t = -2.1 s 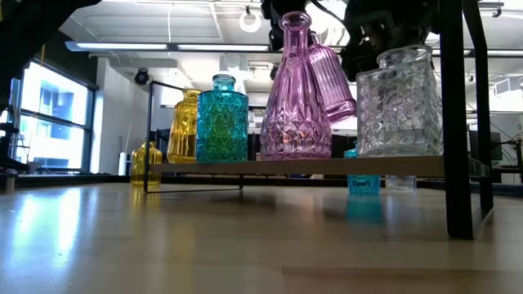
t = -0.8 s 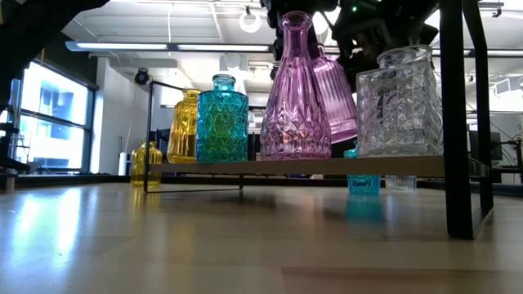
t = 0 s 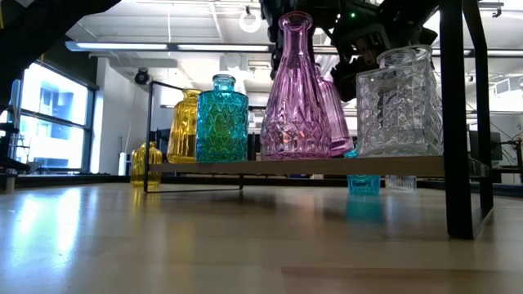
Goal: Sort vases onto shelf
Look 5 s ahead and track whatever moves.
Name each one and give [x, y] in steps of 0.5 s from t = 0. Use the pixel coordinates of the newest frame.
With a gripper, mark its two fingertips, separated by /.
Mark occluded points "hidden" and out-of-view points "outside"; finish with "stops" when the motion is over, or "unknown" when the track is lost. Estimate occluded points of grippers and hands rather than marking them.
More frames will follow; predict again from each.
pink ribbed bottle vase: [327, 113] [324, 113] [325, 109] [314, 114] stops
robot's left gripper: [311, 78]/[311, 77] [308, 77]/[309, 75] [308, 76]/[310, 73] [308, 77]/[311, 70] [306, 66]/[309, 60] [290, 77]/[290, 77] [289, 83]/[289, 83] [290, 98]/[290, 98] [271, 44]/[271, 44] [229, 7]/[229, 7] [247, 68]/[247, 68]
robot's right gripper: [363, 132]/[363, 132] [360, 142]/[360, 142] [355, 142]/[355, 142] [358, 142]/[358, 142] [357, 142]/[357, 142] [360, 109]/[360, 109] [375, 38]/[375, 38] [379, 37]/[379, 37] stops

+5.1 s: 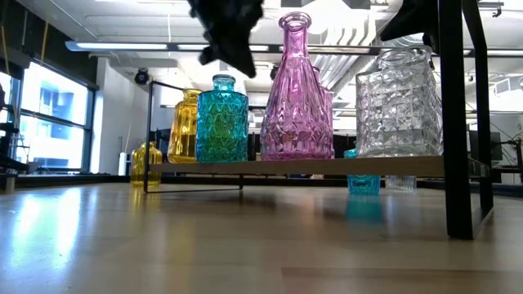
pink ribbed bottle vase: [313, 114] [313, 114] [313, 114] [313, 114] [313, 114] [317, 112] [323, 110] [327, 109] stops
robot's left gripper: [253, 76]/[253, 76] [281, 104]/[281, 104] [285, 102]/[285, 102] [289, 98]/[289, 98] [287, 115]/[287, 115] [295, 119]/[295, 119] [304, 111]/[304, 111] [305, 110]/[305, 110] [308, 85]/[308, 85] outside outside
robot's right gripper: [380, 38]/[380, 38] [381, 38]/[381, 38] [381, 38]/[381, 38] [381, 38]/[381, 38] [380, 38]/[380, 38] [381, 38]/[381, 38] [381, 38]/[381, 38] [381, 38]/[381, 38] [382, 37]/[382, 37] [383, 37]/[383, 37] [358, 67]/[358, 67]

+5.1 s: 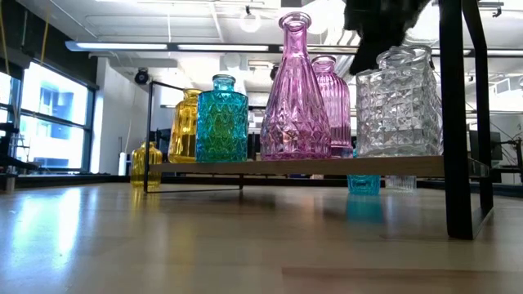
small clear ribbed vase: [400, 165] [400, 165] [400, 165] [400, 165] [401, 165] [402, 165] [404, 165] [427, 152] [450, 139] [462, 130] [457, 124]
robot's right gripper: [351, 72]/[351, 72] [323, 88]/[323, 88] [367, 109]/[367, 109] [400, 135]/[400, 135] [399, 134]/[397, 137] [402, 138]/[395, 143] [409, 162]/[402, 164] [415, 165]/[414, 165] [448, 137]/[448, 138] [468, 103]/[467, 103] [449, 98]/[449, 98]

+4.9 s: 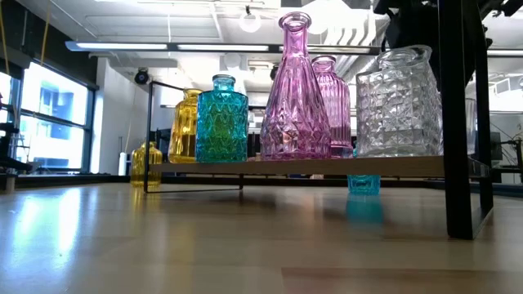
small clear ribbed vase: [458, 127] [452, 113] [444, 114] [436, 115] [431, 115] [432, 112] [433, 110] [435, 105] [441, 105] [459, 122] [454, 121]
robot's right gripper: [452, 101]/[451, 101] [445, 88]/[444, 89] [439, 102]/[439, 102] [440, 99]/[434, 104] [447, 90]/[439, 97] [449, 86]/[437, 95] [452, 83]/[437, 95] [447, 62]/[432, 77] [449, 72]/[434, 85] [453, 92]/[438, 105] [459, 85]/[433, 108]

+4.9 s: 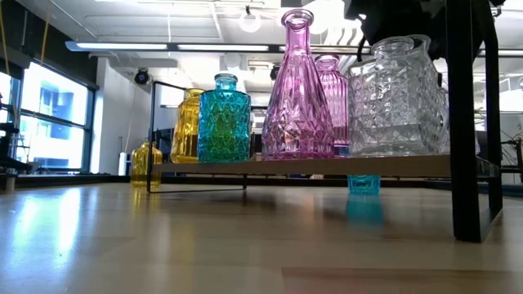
small clear ribbed vase: [456, 122] [445, 119] [445, 117] [441, 119] [439, 122] stops
robot's right gripper: [459, 86]/[434, 107] [455, 74]/[430, 98] [462, 70]/[435, 95] [462, 72]/[434, 96] [462, 64]/[432, 88] [425, 68]/[402, 85] [398, 101]/[397, 102] [408, 132]/[408, 132] [428, 130]/[428, 130] [442, 120]/[442, 120] [454, 113]/[454, 113]

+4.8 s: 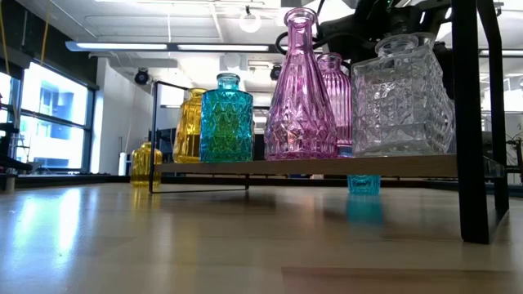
robot's right gripper: [451, 116]/[451, 116] [445, 124]/[445, 124] [453, 113]/[453, 113] [471, 101]/[471, 101] [453, 120]/[453, 120] [458, 110]/[458, 110] [468, 100]/[468, 100] [419, 108]/[419, 108] [357, 120]/[357, 121] [347, 122]/[351, 128] [359, 145]/[363, 149]

